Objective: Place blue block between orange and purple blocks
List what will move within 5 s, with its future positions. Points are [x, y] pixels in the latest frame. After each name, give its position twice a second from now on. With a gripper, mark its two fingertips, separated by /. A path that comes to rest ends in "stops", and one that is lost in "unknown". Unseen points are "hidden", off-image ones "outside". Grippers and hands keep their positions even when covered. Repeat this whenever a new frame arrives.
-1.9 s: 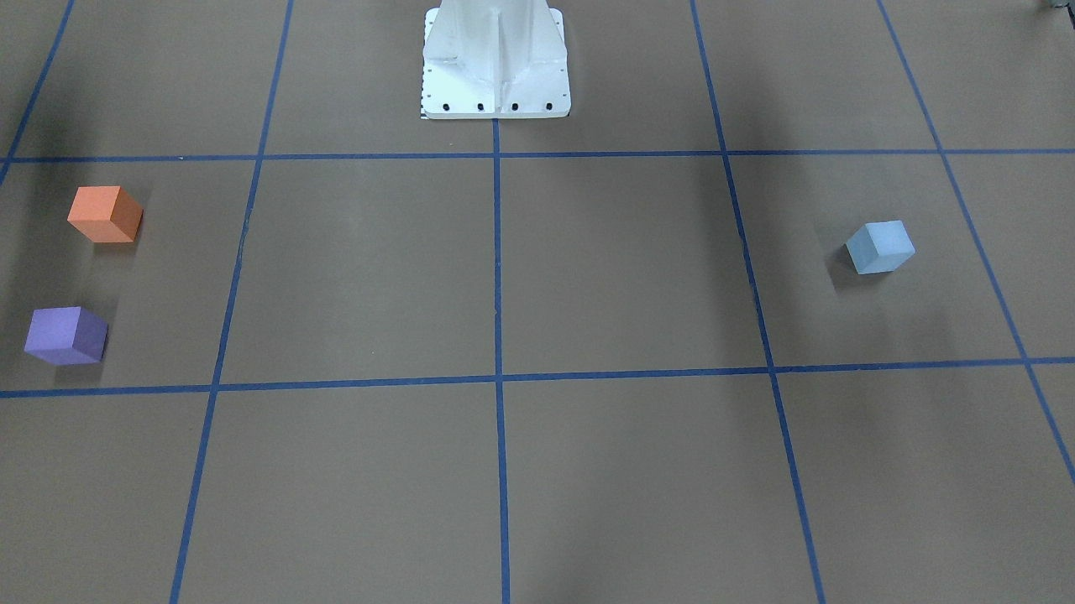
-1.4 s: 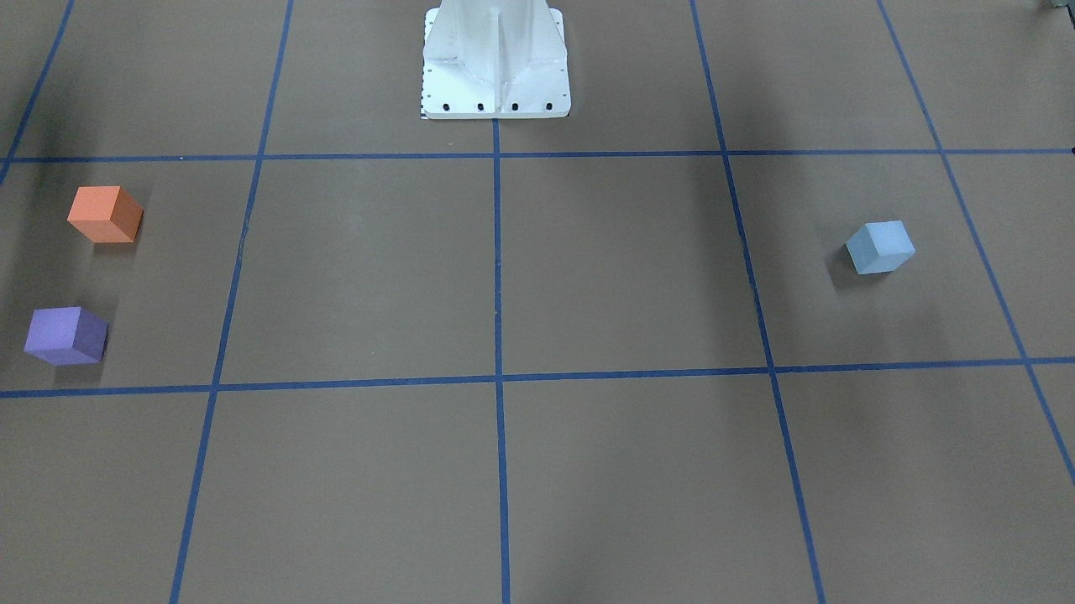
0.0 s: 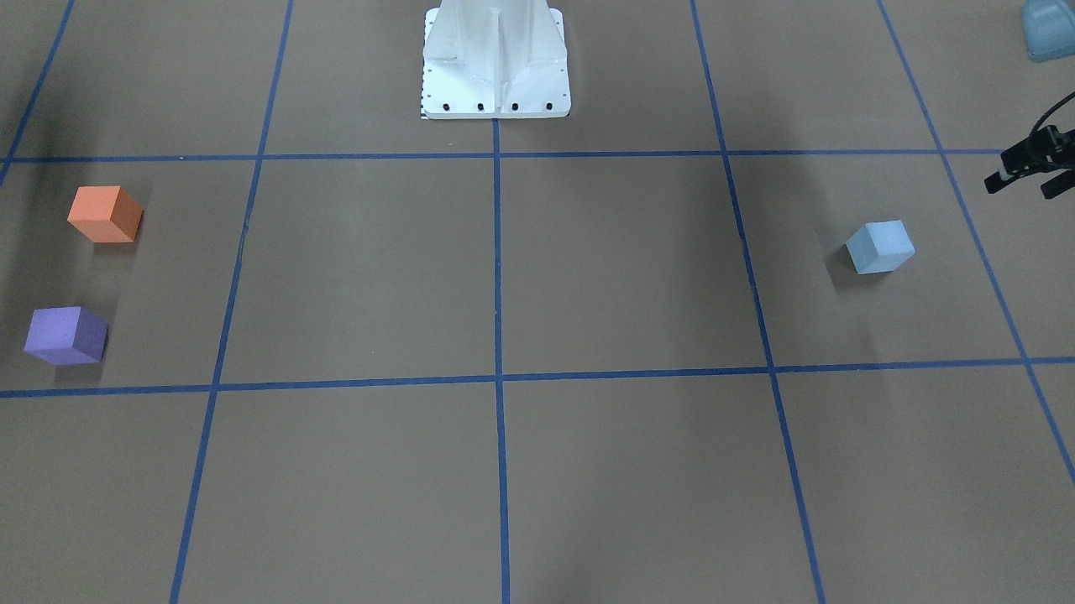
light blue block: [880, 247] [880, 247] [880, 247] [880, 247] [880, 247] [880, 247] [880, 247] [880, 247] [878, 247] [794, 238] [670, 224]
robot's left gripper: [1045, 194]/[993, 188] [955, 223]/[904, 218] [930, 238]/[879, 236] [909, 236]/[860, 235] [908, 236]/[858, 241] [909, 249]/[860, 254] [903, 253]/[854, 259] [902, 250]/[854, 256] [898, 248]/[856, 255] [858, 240]/[827, 247] [709, 231]/[675, 235]

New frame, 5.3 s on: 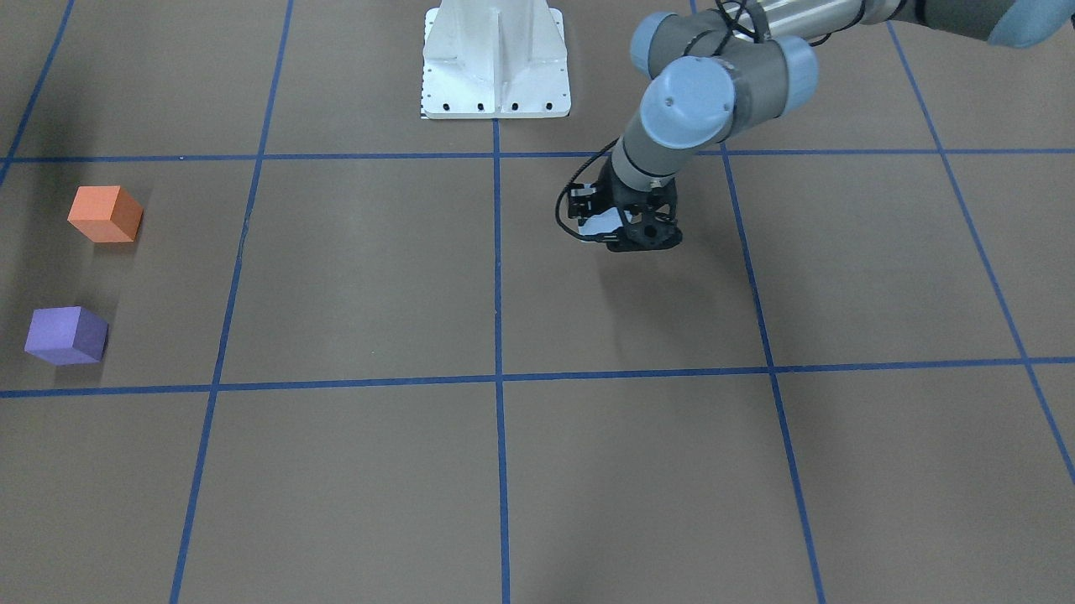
light blue block: [601, 216] hidden hidden hidden [442, 268] stops
robot's left gripper: [621, 220]/[584, 222] [496, 249]/[458, 250] [466, 263]/[429, 264] [465, 269]/[412, 270] [461, 268]/[402, 268] [498, 251]/[433, 251] [615, 225]/[554, 225] [636, 225]/[575, 226] [664, 224]/[604, 228] stops
robot's right gripper: outside outside outside outside outside [74, 241]/[8, 263] [237, 259]/[177, 272] [413, 243]/[359, 255] [467, 249]/[415, 261] [463, 265]/[406, 278] [468, 258]/[412, 271]

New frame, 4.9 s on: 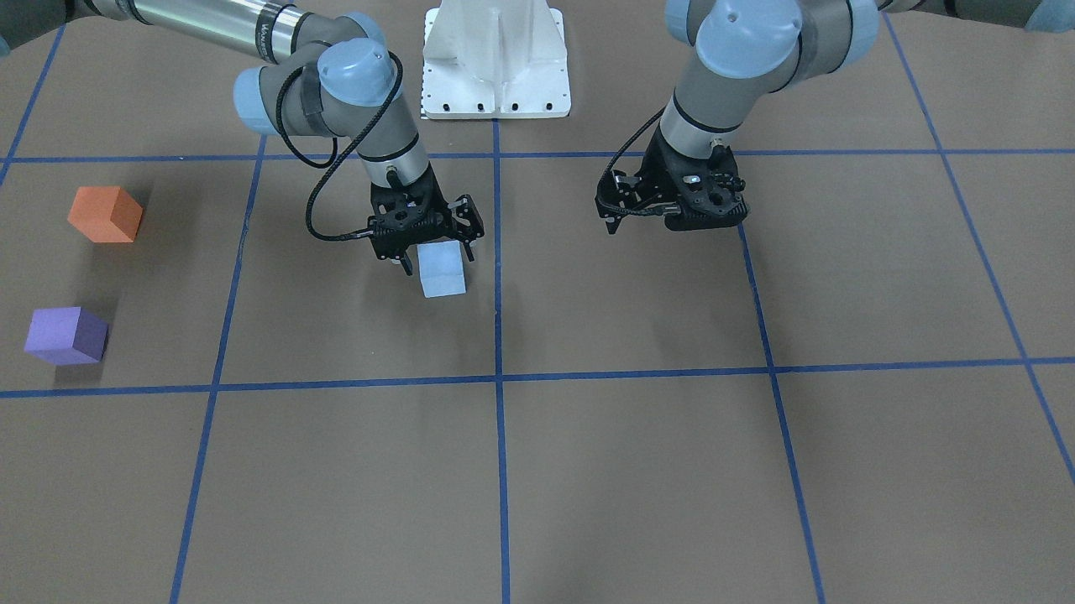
light blue block: [442, 268] [438, 267] [435, 265] [432, 263] [289, 263] [138, 262] [111, 265] [85, 268] [67, 270] [78, 270] [82, 271]
robot's right gripper: [468, 259]/[412, 271] [465, 264]/[411, 277] [466, 271]/[417, 284] [458, 270]/[420, 280] [335, 259]/[292, 263] [174, 269]/[128, 271] [107, 267]/[64, 267] [94, 264]/[51, 262] [90, 280]/[49, 280] [105, 278]/[65, 280] [112, 278]/[72, 281]

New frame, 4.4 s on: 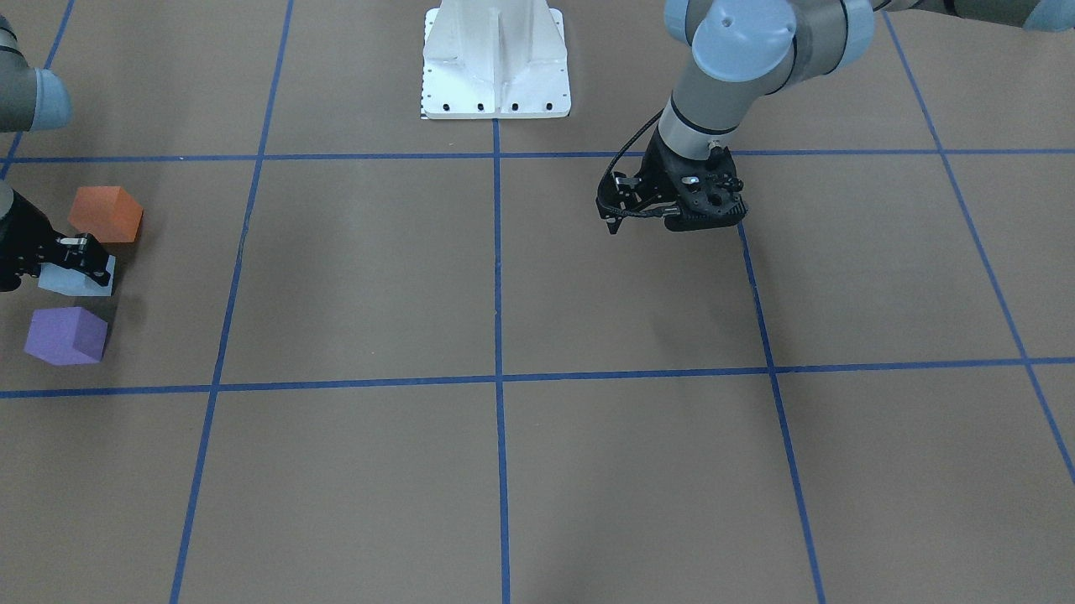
robot's left gripper: [672, 223]/[613, 229] [672, 223]/[613, 229] [671, 222]/[612, 228] [669, 221]/[610, 227] [706, 212]/[646, 217] [864, 197]/[798, 194] [1071, 214]/[1002, 201] outside stops
robot's right gripper: [104, 278]/[64, 280] [111, 277]/[72, 280] [118, 276]/[62, 281] [117, 266]/[56, 273] [54, 257]/outside outside outside outside outside outside outside

